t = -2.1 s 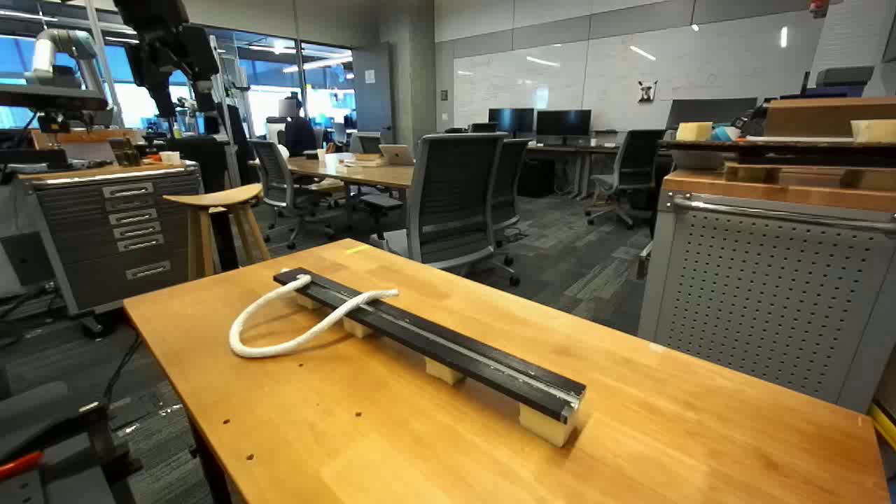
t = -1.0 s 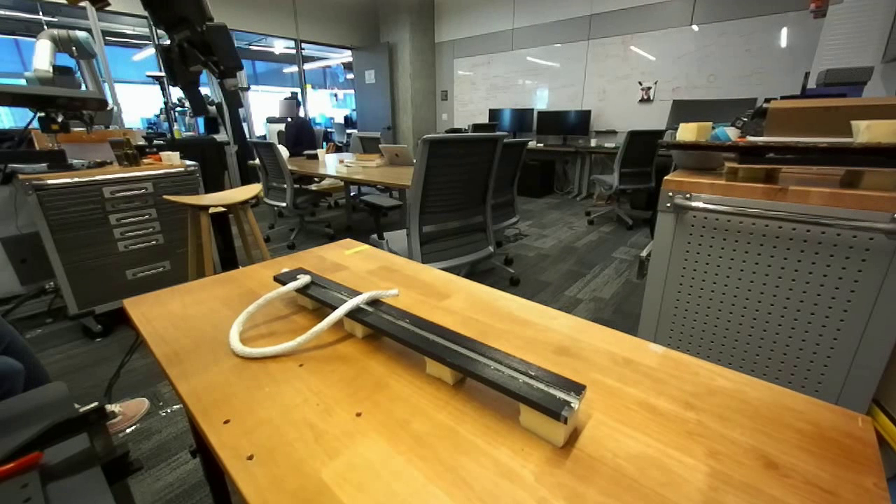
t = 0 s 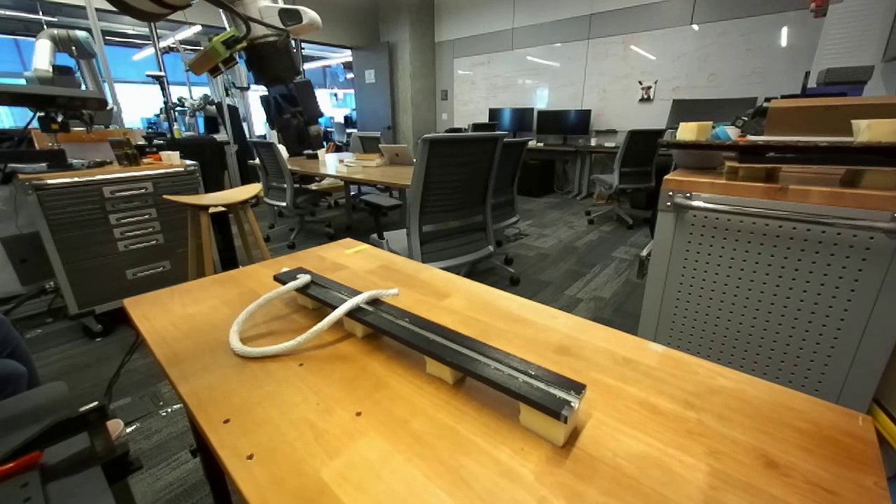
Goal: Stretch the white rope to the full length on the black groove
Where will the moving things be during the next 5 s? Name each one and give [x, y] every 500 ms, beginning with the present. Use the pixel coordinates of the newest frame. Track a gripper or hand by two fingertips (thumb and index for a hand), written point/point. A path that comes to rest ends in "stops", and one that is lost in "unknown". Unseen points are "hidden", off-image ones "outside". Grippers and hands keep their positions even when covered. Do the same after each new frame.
human hand: outside outside outside outside [21, 200]/[22, 217] [41, 212]/[38, 229] [50, 223]/[46, 238] [47, 233]/[42, 248] [40, 237]/[34, 251] [36, 236]/[31, 250] [29, 232]/[23, 246]
gripper: [319, 149]/[297, 152] [321, 157]/[298, 160] [335, 216]/[313, 214] [348, 252]/[325, 246] [370, 264]/[346, 258] [389, 269]/[363, 265] [402, 274]/[375, 270] [407, 281]/[382, 275] [403, 294]/[379, 287] [394, 301]/[382, 297] [390, 298]/[387, 296]

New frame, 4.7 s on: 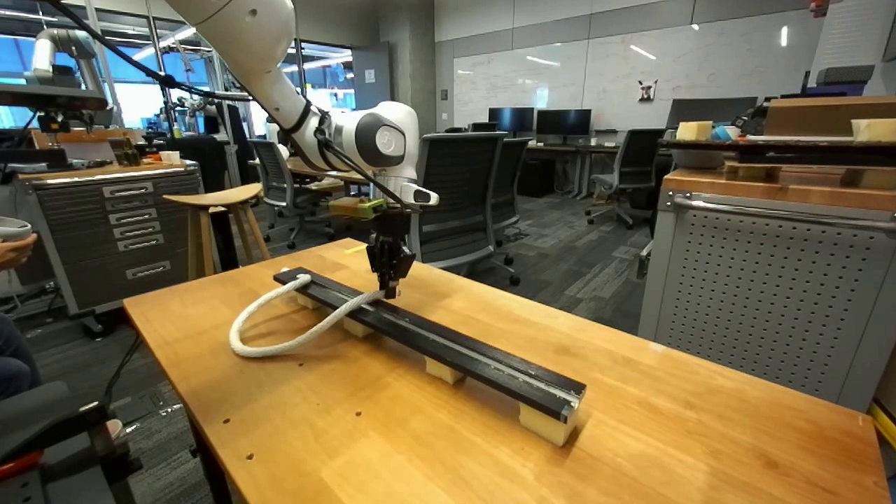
white rope: [297, 322] [298, 322] [311, 319] [325, 316] [346, 314] [356, 311] [356, 311] [372, 308] [405, 302] [426, 300] [436, 299]
gripper: [392, 299]/[385, 297] [391, 297]/[388, 296] [403, 288]/[400, 287] [420, 279]/[418, 278] [445, 284]/[444, 282] [453, 276]/[452, 274] [452, 278]/[451, 276] [470, 277]/[470, 275] [518, 281]/[519, 278] [544, 311]/[545, 308] [550, 313]/[552, 310]

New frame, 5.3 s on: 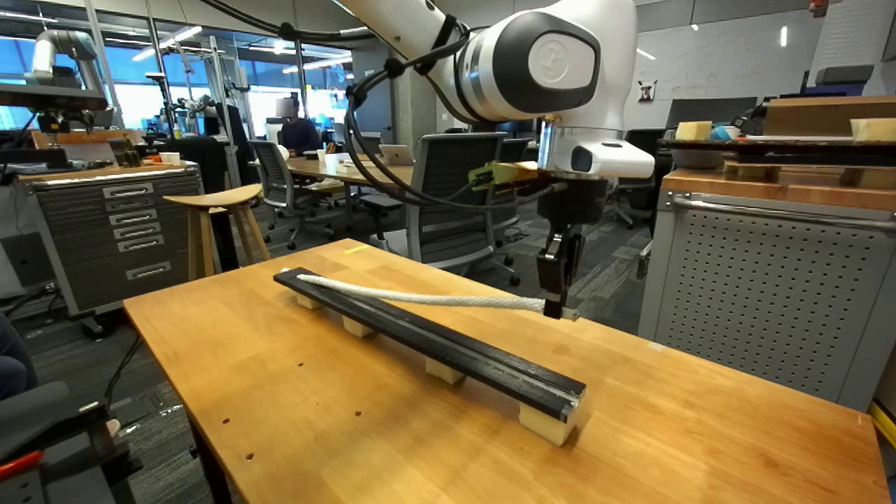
white rope: [440, 298] [442, 306] [443, 322] [447, 332] [451, 336] stops
gripper: [555, 319]/[557, 317] [556, 331]/[559, 328] [552, 362]/[555, 359] [557, 379]/[560, 376] [563, 382]/[566, 379] [564, 395]/[567, 391] [568, 395]/[571, 391] [572, 402]/[581, 391] [584, 413]/[609, 379] [576, 372]/[598, 336] [548, 306]/[559, 278]

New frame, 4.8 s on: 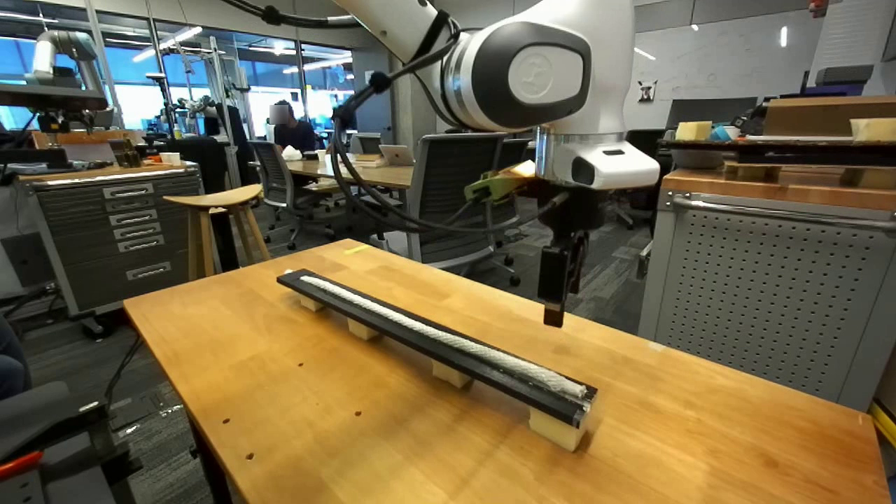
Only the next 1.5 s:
gripper: [556, 327]/[571, 296] [539, 286]/[543, 263] [520, 263]/[507, 245] [527, 254]/[501, 238]

